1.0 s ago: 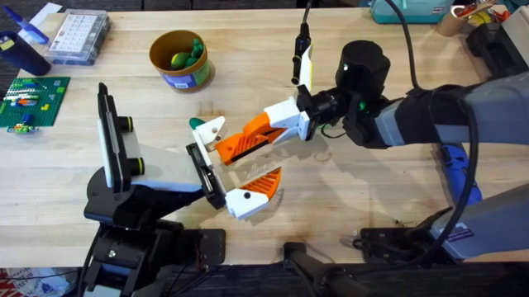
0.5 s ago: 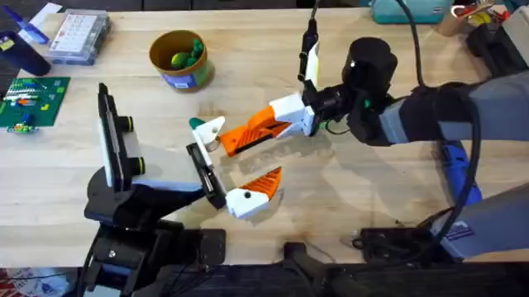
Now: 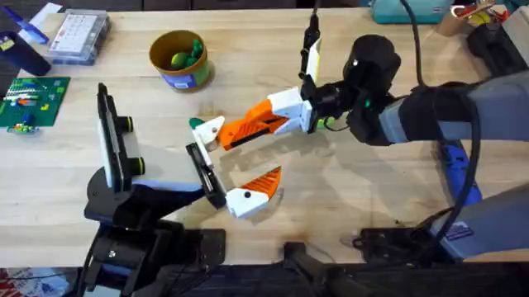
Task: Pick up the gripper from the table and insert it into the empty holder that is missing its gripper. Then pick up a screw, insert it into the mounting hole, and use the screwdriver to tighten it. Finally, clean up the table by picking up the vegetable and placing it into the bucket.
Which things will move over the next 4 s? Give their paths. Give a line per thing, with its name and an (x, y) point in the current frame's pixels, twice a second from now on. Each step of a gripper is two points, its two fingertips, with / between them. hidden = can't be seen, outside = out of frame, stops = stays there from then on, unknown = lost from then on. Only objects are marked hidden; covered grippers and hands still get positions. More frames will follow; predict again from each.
orange gripper finger: (243, 133) (237, 131) (220, 130) (216, 125) (215, 124) (214, 123) (216, 123) (218, 125) (227, 131)
left gripper: (281, 166)/(224, 117) (280, 163)/(222, 116) (274, 150)/(242, 120) (272, 146)/(238, 115) (271, 145)/(237, 113) (270, 144)/(236, 112) (271, 145)/(238, 113) (273, 149)/(241, 115) (280, 162)/(252, 123)
right gripper: (245, 121)/(248, 129) (240, 119)/(243, 126) (214, 116)/(219, 124) (210, 111)/(215, 120) (208, 110)/(214, 118) (206, 109)/(213, 117) (205, 108)/(214, 116) (204, 104)/(216, 116) (206, 94)/(219, 115)

